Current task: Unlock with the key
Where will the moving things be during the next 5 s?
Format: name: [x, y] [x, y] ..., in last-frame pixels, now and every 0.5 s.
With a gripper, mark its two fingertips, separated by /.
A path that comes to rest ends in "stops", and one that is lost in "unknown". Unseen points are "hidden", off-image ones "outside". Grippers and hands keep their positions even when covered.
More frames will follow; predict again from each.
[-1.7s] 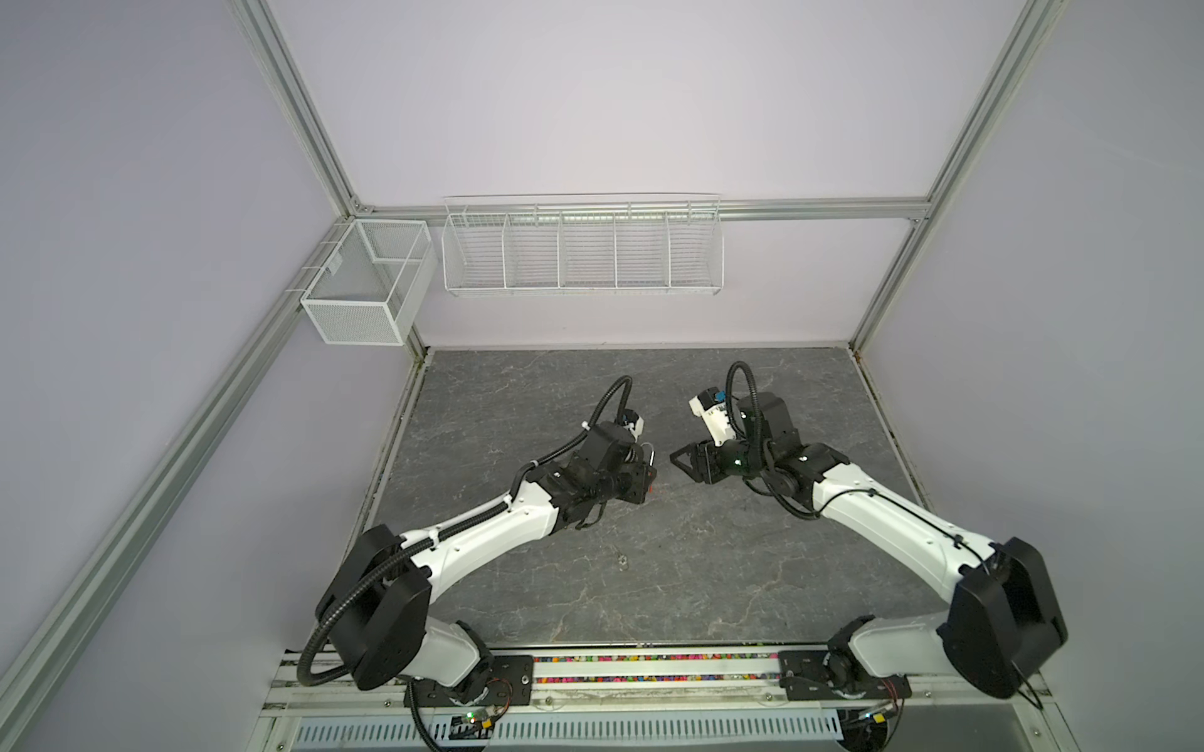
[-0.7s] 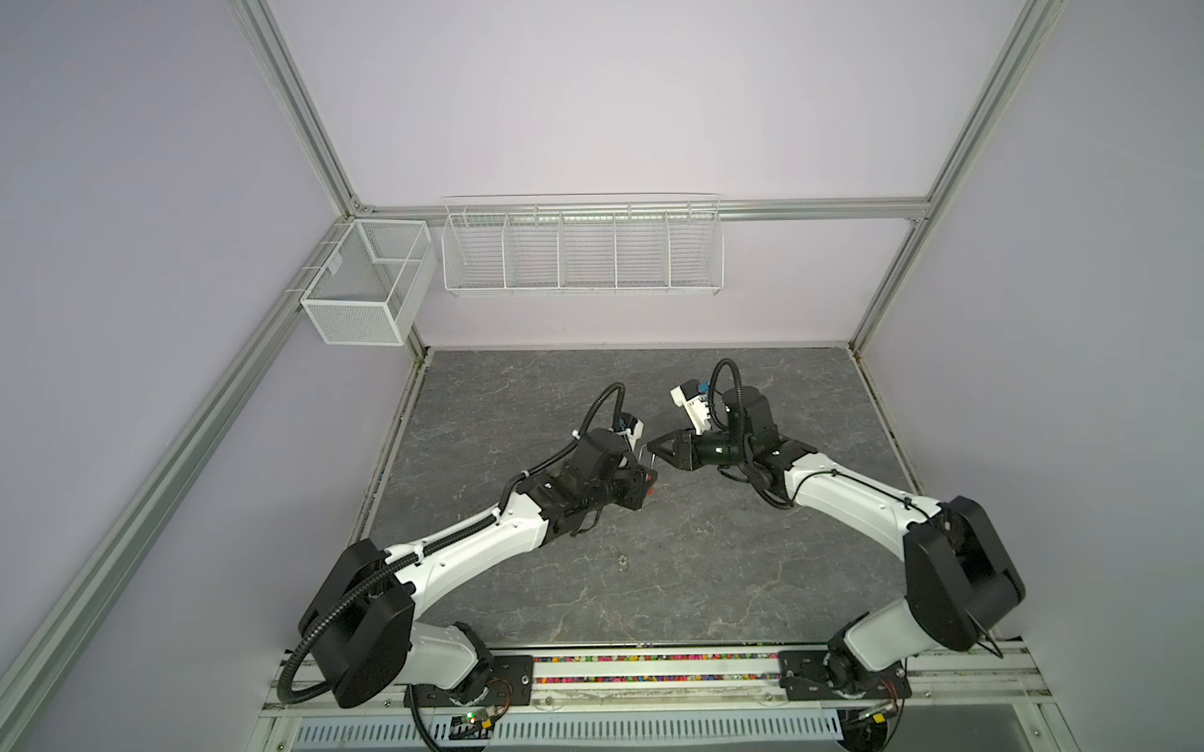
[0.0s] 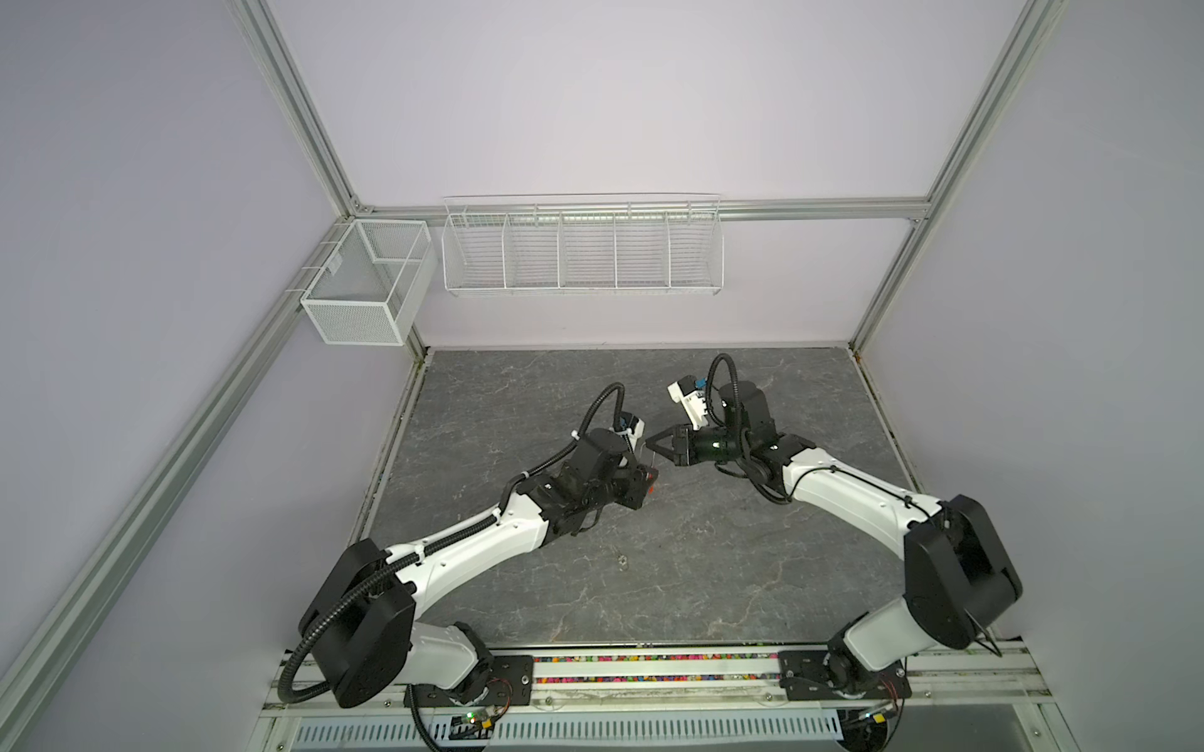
red padlock: [649, 474] [652, 476] [665, 490] [669, 493] [666, 488] [666, 487] [664, 485] hidden [602, 451] [629, 439] [642, 435]
robot's left gripper: [638, 469]/[653, 474] [643, 473]/[658, 480] [667, 494]/[679, 504] [668, 491]/[679, 501] [658, 474]/[670, 480] [667, 482]/[677, 489] [646, 467]/[660, 471] [576, 439]/[591, 437] [594, 440]/[608, 438] [627, 431]/[641, 430] [636, 433]/[662, 433]
robot's right gripper: [646, 443]/[647, 443] [654, 437]/[654, 437] [661, 426]/[670, 424] [682, 432]/[698, 427] [685, 467]/[705, 463] [668, 443]/[686, 440] [670, 444]/[690, 441] [692, 472]/[724, 467] [710, 486]/[738, 477] [712, 488]/[741, 480] [716, 494]/[745, 484]

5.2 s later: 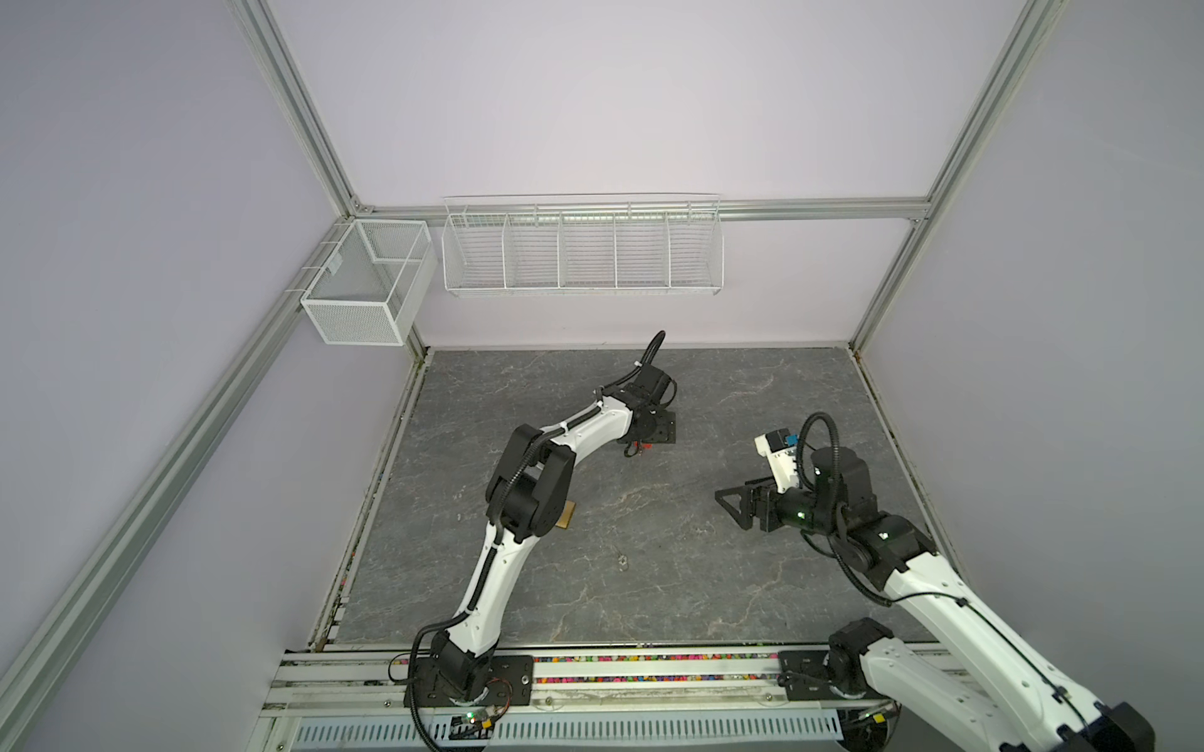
robot's left gripper: [637, 435]/[672, 435] [631, 445]/[667, 443] [644, 454]/[678, 448] [577, 468]/[620, 461] [526, 530]/[572, 516] [519, 545]/[561, 530] [510, 554]/[553, 536] [510, 553]/[552, 536] [510, 553]/[552, 536] [513, 553]/[554, 536] [524, 550]/[564, 534]
robot's right gripper: [716, 495]/[745, 486] [711, 492]/[740, 485] [709, 490]/[738, 482] [696, 487]/[723, 481] [647, 547]/[673, 528] [624, 560]/[648, 544] [612, 560]/[633, 547] [608, 565]/[626, 554] [612, 564]/[624, 557] stops

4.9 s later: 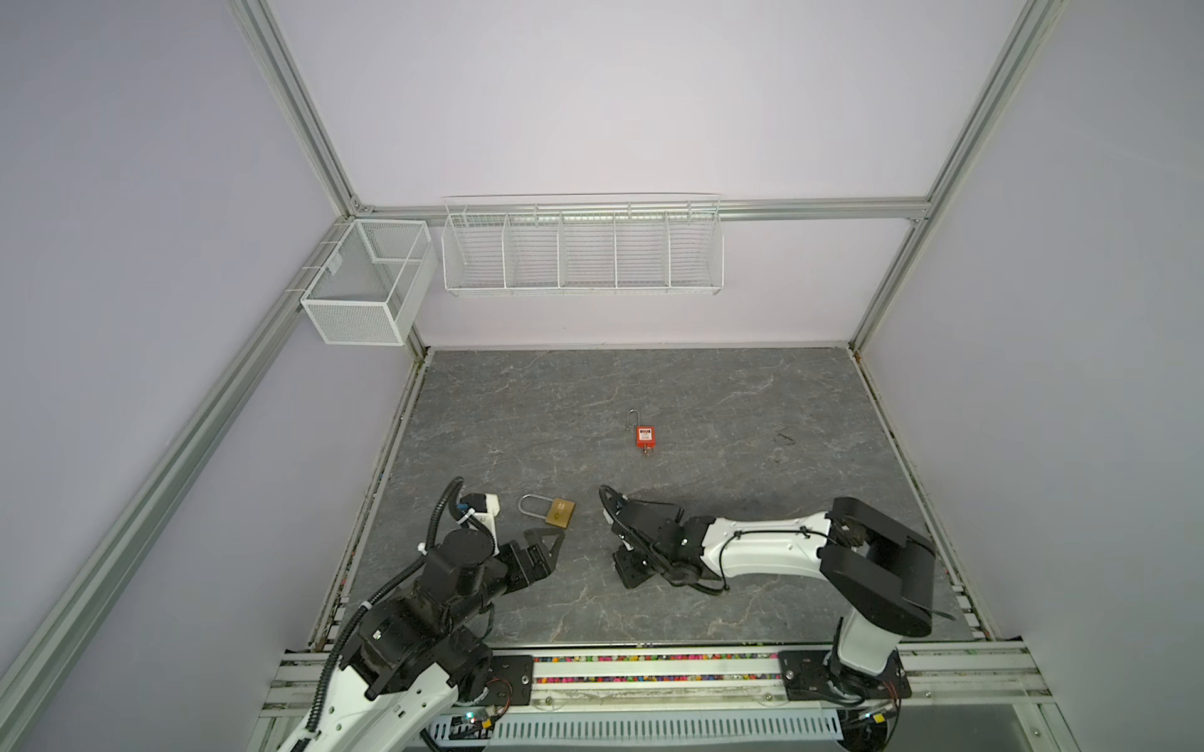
robot's left gripper: [520, 550]/[560, 533] [534, 551]/[573, 535] [507, 546]/[549, 525] [501, 550]/[543, 528] [500, 550]/[541, 526] [504, 551]/[545, 527] [553, 542]/[576, 515] [585, 527]/[585, 494] [618, 491]/[613, 465] [635, 490]/[630, 464] [642, 488]/[637, 463]
robot's right gripper: [619, 562]/[621, 561] [616, 559]/[625, 553] [623, 579]/[633, 568] [618, 575]/[628, 563] [616, 569]/[622, 561] [623, 562]/[624, 560] [632, 544]/[633, 542] [638, 521]/[639, 520] [634, 489]/[635, 488] [636, 480]/[638, 478] [637, 477]/[639, 475]

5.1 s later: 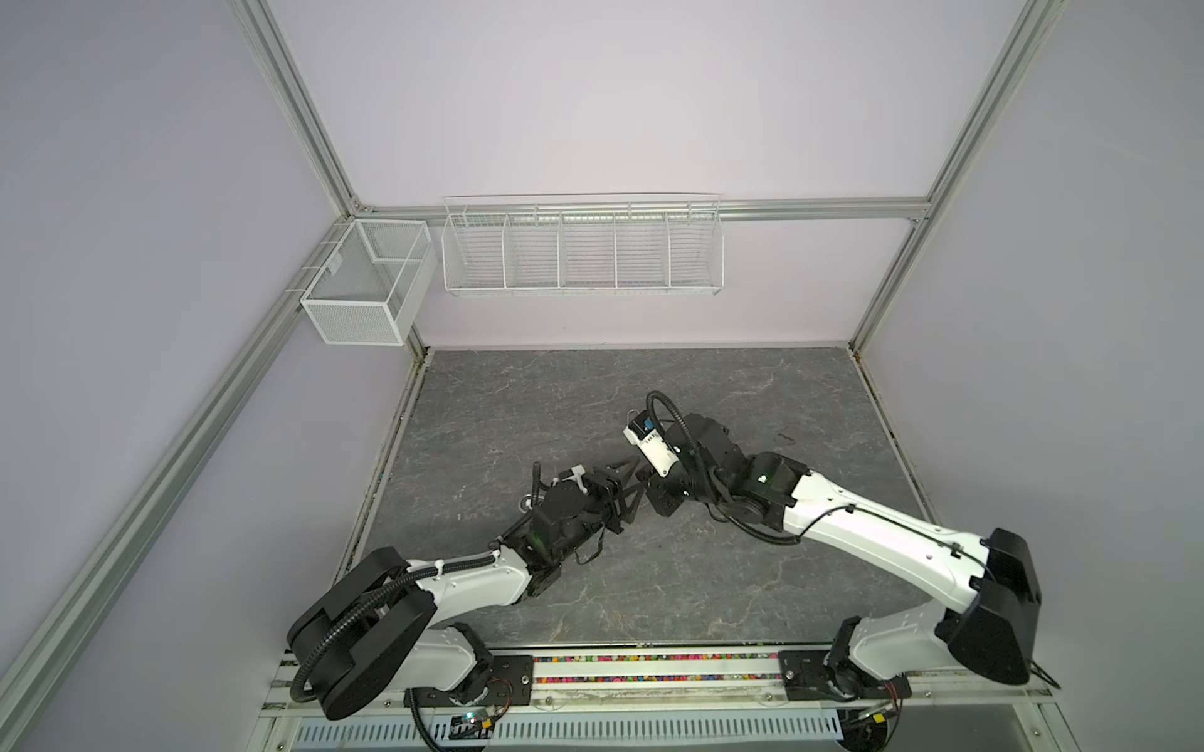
robot's left gripper: [642, 484]/[638, 460] [642, 472]/[639, 459] [643, 462]/[643, 461] [624, 443]/[624, 442] [631, 459]/[632, 459] [634, 450]/[635, 450] [635, 445]/[636, 445] [634, 445]/[634, 445] [626, 444]/[627, 444] stops
robot's right gripper: [638, 476]/[639, 475] [642, 484]/[644, 482] [648, 483]/[649, 482] [670, 489]/[680, 481] [658, 471]/[663, 463] [644, 465]/[646, 459] [634, 470]/[635, 465] [630, 469]/[631, 465] stops

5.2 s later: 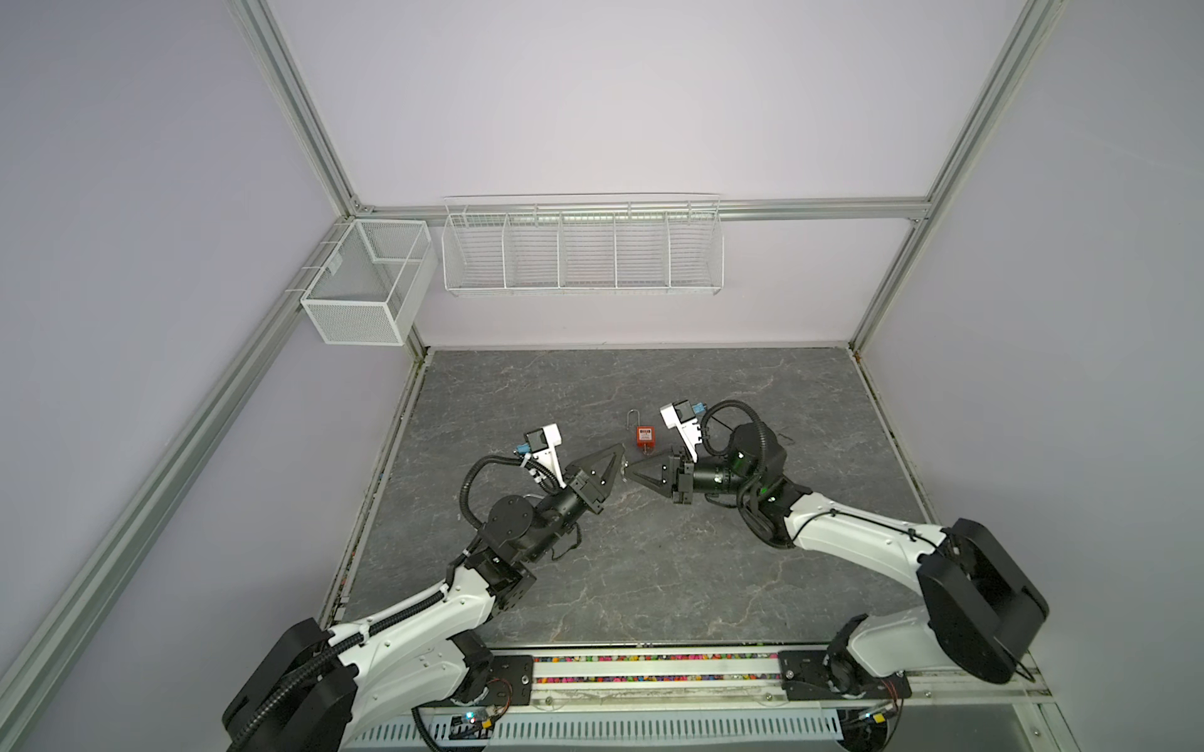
brass padlock: hidden hidden [551, 509] [551, 509] [551, 509] [551, 509] [550, 509] [549, 509] hidden [599, 454] [602, 450]
small silver key with ring: [625, 464] [626, 462] [647, 468] [668, 485] [678, 486] [681, 481] [682, 481] [681, 481] [665, 486] [633, 490] [624, 486]
robot's left gripper: [619, 447]/[619, 447] [611, 450]/[619, 450] [532, 460]/[570, 431] [529, 543]/[553, 504] [551, 522]/[569, 488] [552, 528]/[569, 499] [556, 530]/[569, 506] [554, 525]/[569, 506] [572, 487]/[593, 472] [599, 474]/[613, 459] [606, 468]/[619, 453]
robot's right gripper: [625, 470]/[625, 469] [628, 469]/[628, 468] [652, 477]/[653, 476] [678, 497]/[680, 496] [681, 491]/[683, 490] [685, 487]/[687, 486] [686, 486]/[687, 485] [687, 486]/[688, 485] [675, 501]/[676, 500] [637, 501]/[638, 500] [629, 491]/[630, 491]

